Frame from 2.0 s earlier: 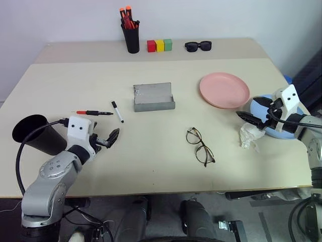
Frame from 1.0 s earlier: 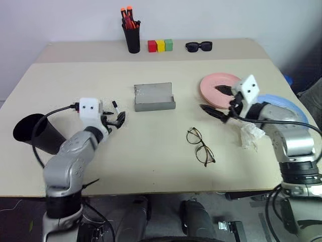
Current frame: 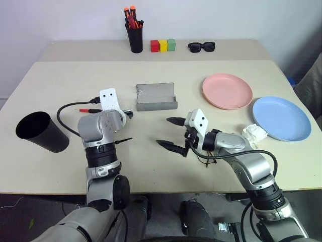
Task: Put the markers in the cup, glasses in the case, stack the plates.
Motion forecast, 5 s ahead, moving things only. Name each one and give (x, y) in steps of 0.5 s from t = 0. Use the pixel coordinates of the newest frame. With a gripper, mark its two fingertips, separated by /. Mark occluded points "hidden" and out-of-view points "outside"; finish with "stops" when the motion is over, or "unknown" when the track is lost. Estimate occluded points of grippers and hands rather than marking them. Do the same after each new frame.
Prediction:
white marker with black cap: hidden hidden (87, 61) hidden (3, 113) (27, 113) hidden hidden hidden hidden hidden
black marker with red cap: (94, 113) (92, 112) (92, 112) (92, 112) (92, 112) (92, 112) (92, 112) hidden hidden hidden (3, 85)
left gripper: (108, 110)/(128, 112) (115, 112)/(119, 112) (86, 62)/(90, 62) (2, 107)/(5, 105) (5, 117)/(9, 115) (2, 137)/(26, 116) (0, 117)/(42, 91) (71, 109)/(97, 98) (87, 114)/(92, 112) (84, 108)/(88, 106) (0, 77)/(2, 75)
right gripper: (166, 119)/(155, 141) (165, 117)/(154, 139) (163, 113)/(152, 135) (153, 90)/(142, 113) (150, 93)/(140, 117) (150, 94)/(140, 117) (149, 94)/(139, 117) (160, 93)/(148, 114) (158, 101)/(147, 123) (159, 103)/(148, 125) (154, 97)/(145, 120)

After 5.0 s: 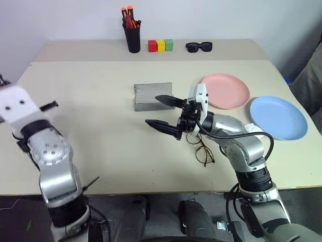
black marker with red cap: (3, 85) hidden hidden hidden hidden (36, 123) stops
grey glasses case: (154, 97) (154, 97) (154, 97) (154, 97) (154, 97) (154, 97) (151, 94) (152, 96) (152, 123) (147, 128) (147, 128)
left gripper: (0, 77)/(2, 75) (0, 106)/(1, 86) (0, 130)/(0, 91) (35, 115)/(48, 91) (70, 100)/(95, 92) (108, 95)/(135, 95) (130, 101)/(143, 103) (149, 112)/(152, 115) (142, 132)/(145, 138) (143, 120)/(145, 136) (140, 156)/(143, 174)
right gripper: (154, 97)/(145, 120) (152, 99)/(143, 122) (149, 99)/(141, 124) (152, 100)/(144, 124) (155, 100)/(147, 124) (166, 102)/(157, 126) (181, 109)/(173, 133) (194, 114)/(186, 139) (203, 124)/(195, 144) (211, 130)/(201, 145) (205, 133)/(195, 144)

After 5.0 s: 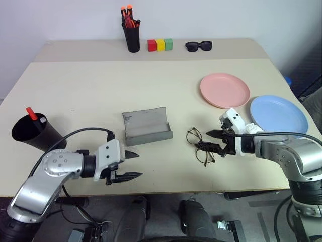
round-framed eyeglasses: (200, 147) (202, 145) (202, 145) (202, 145) (197, 136) (178, 120) (144, 122) (149, 129) (148, 129) (147, 128) hidden
left gripper: (140, 156)/(143, 174) (137, 156)/(142, 173) (136, 155)/(142, 172) (138, 156)/(144, 173) (135, 153)/(142, 169) (124, 149)/(134, 162) (108, 146)/(120, 156) (114, 140)/(125, 150) (128, 121)/(134, 127) (141, 101)/(143, 104) (144, 117)/(145, 119)
right gripper: (205, 133)/(195, 144) (203, 139)/(201, 141) (204, 136)/(201, 142) (207, 134)/(200, 144) (199, 129)/(196, 133) (180, 114)/(179, 117) (143, 115)/(142, 117) (153, 122)/(151, 127) (166, 119)/(163, 131) (179, 116)/(175, 136) (190, 111)/(185, 132)

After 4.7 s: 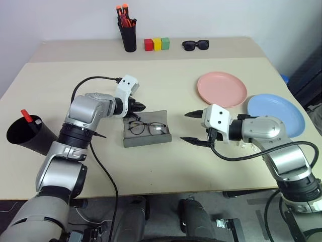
grey glasses case: (147, 130) (149, 134) stops
pink plate: (225, 90) (225, 90) (225, 90) (237, 83) (271, 87) (287, 111) (281, 115) stops
crumpled white tissue: (252, 136) (252, 136) (252, 136) (252, 136) (252, 136) (252, 136) (253, 136) (254, 135) (259, 128) (266, 119) (269, 115)
left gripper: (145, 106)/(146, 108) (143, 124)/(144, 127) (145, 127)/(147, 130) (152, 121)/(154, 124) (163, 120)/(165, 122) (170, 122)/(172, 124) (171, 126)/(172, 128) (171, 129)/(172, 131) (152, 123)/(154, 125) (122, 113)/(124, 114) (109, 111)/(112, 111)
right gripper: (184, 115)/(180, 138) (195, 108)/(188, 128) (207, 103)/(203, 116) (229, 98)/(227, 103) (263, 102)/(261, 107) (284, 122)/(277, 130) (269, 127)/(253, 138) (258, 128)/(249, 135) (250, 119)/(243, 125) (239, 102)/(225, 115) (228, 97)/(212, 112)

